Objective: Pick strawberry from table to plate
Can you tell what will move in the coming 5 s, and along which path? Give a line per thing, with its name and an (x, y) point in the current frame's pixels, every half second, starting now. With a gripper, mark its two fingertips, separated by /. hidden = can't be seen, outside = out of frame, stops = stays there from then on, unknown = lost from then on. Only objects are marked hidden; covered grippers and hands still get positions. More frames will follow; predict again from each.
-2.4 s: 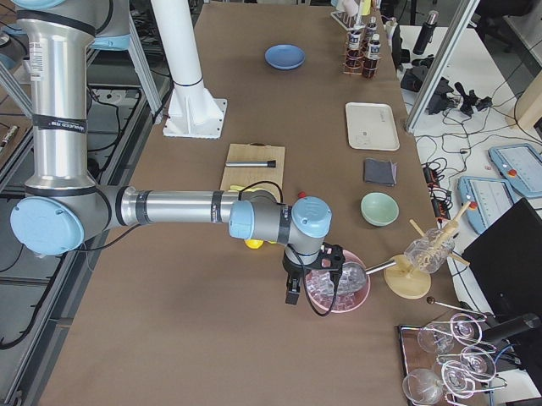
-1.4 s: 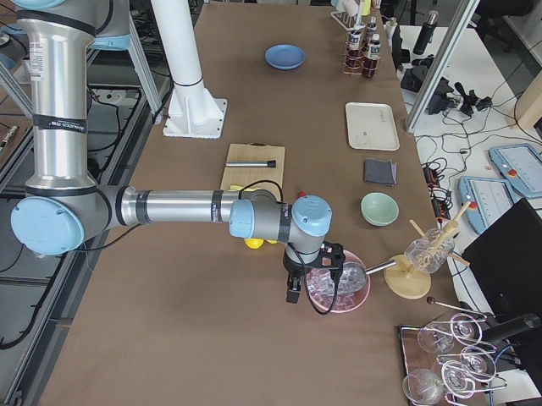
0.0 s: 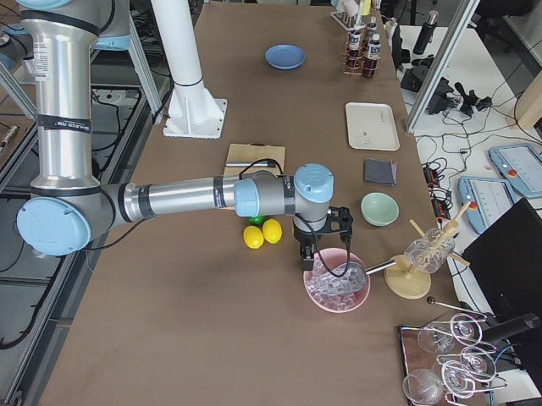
blue plate: (285, 57) (285, 57) (285, 57) (285, 57) (287, 61) (292, 74) (298, 86) (299, 102) (294, 120) stops
robot's left gripper: outside/(314, 2) (319, 14)/(311, 20) (307, 36)/(300, 41) (294, 43)/(288, 47) (290, 47)/(288, 49) (289, 48)/(289, 48) (303, 57)/(303, 57) (300, 92)/(300, 92) (294, 109)/(294, 110) (303, 98)/(300, 103) (315, 57)/(308, 64)
robot's right gripper: (303, 242)/(303, 270) (311, 221)/(314, 247) (312, 216)/(315, 241) (311, 216)/(315, 241) (311, 217)/(314, 241) (311, 217)/(315, 241) (311, 217)/(314, 242) (310, 217)/(313, 242) (309, 217)/(313, 241) (312, 208)/(315, 231) (316, 186)/(316, 207)

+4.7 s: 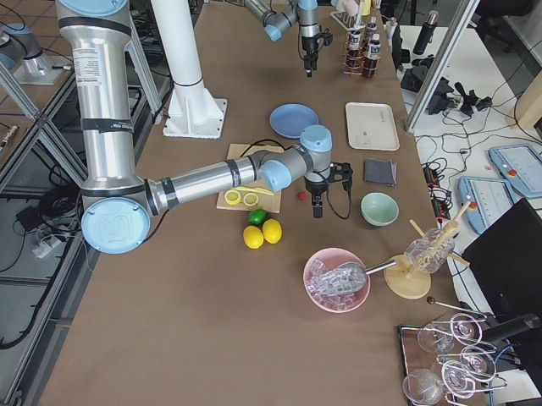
red strawberry: (302, 195) (302, 195) hidden hidden hidden hidden hidden hidden hidden (297, 117) (297, 119)
robot's left gripper: (310, 79)/(305, 86) (320, 35)/(312, 42) outside/(310, 5) outside stops
robot's right gripper: (316, 197)/(317, 219) (316, 178)/(316, 197) (316, 167)/(314, 185) (310, 173)/(310, 191) (308, 184)/(307, 201) (303, 188)/(303, 203) (303, 187)/(303, 193) (310, 157)/(308, 162) (302, 126)/(300, 131) (298, 116)/(294, 121) (298, 117)/(294, 122)

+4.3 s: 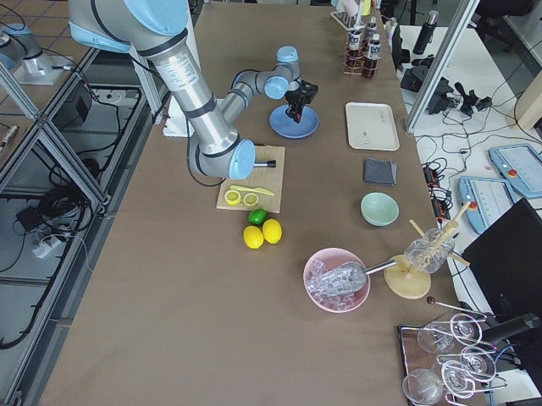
robot's right gripper: (299, 117)/(296, 122) (297, 116)/(294, 121) (301, 112)/(293, 123) (313, 109)/(304, 122) (326, 138)/(322, 153) (327, 192)/(330, 211) (306, 241)/(310, 268) (284, 267)/(283, 296) (279, 271)/(277, 301) stops

